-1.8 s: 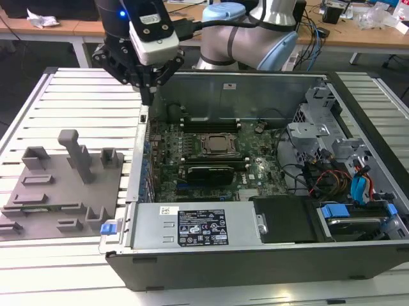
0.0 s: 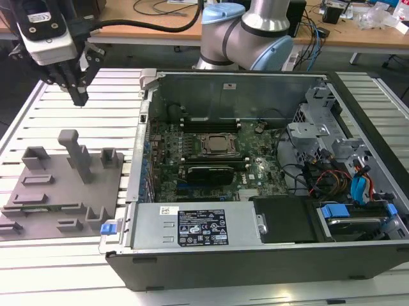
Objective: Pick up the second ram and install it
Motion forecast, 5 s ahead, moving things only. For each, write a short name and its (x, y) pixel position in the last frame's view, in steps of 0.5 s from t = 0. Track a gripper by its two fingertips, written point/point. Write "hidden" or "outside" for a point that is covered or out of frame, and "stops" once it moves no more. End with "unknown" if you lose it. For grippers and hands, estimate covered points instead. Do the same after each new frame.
black two-finger gripper: (82, 104)/(80, 106) (71, 104)/(68, 107) (59, 104)/(56, 107) (47, 104)/(44, 107) (36, 105)/(33, 107) (24, 105)/(21, 107) (11, 105)/(8, 108) outside outside outside outside

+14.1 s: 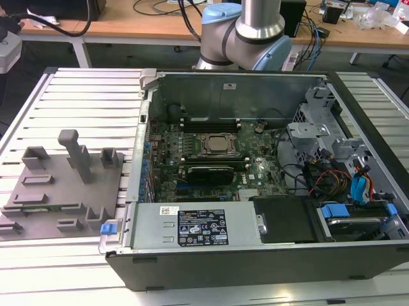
black two-finger gripper: outside outside outside outside outside outside outside outside (2, 131)/(0, 144) (4, 134)/(0, 148) (6, 138)/(0, 152)

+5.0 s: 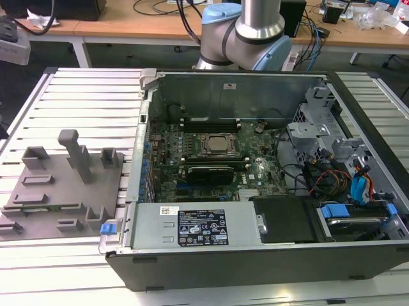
black two-finger gripper: (6, 138)/(0, 152) (8, 140)/(0, 154) (9, 142)/(0, 156) (10, 143)/(1, 158) (12, 145)/(2, 160) (13, 146)/(3, 161) (14, 148)/(4, 163) (15, 150)/(5, 165) (17, 152)/(7, 167) (18, 154)/(8, 168) (19, 155)/(10, 170)

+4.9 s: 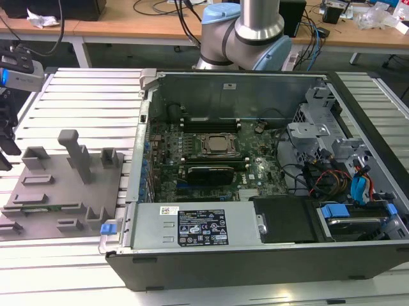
black two-finger gripper: (19, 155)/(10, 170) (20, 157)/(11, 171) (21, 158)/(13, 173) (22, 159)/(13, 174) (24, 161)/(15, 176) (26, 164)/(17, 178) (28, 166)/(20, 181) (30, 169)/(22, 184) (32, 172)/(24, 186) (33, 173)/(25, 188) (33, 174)/(26, 189)

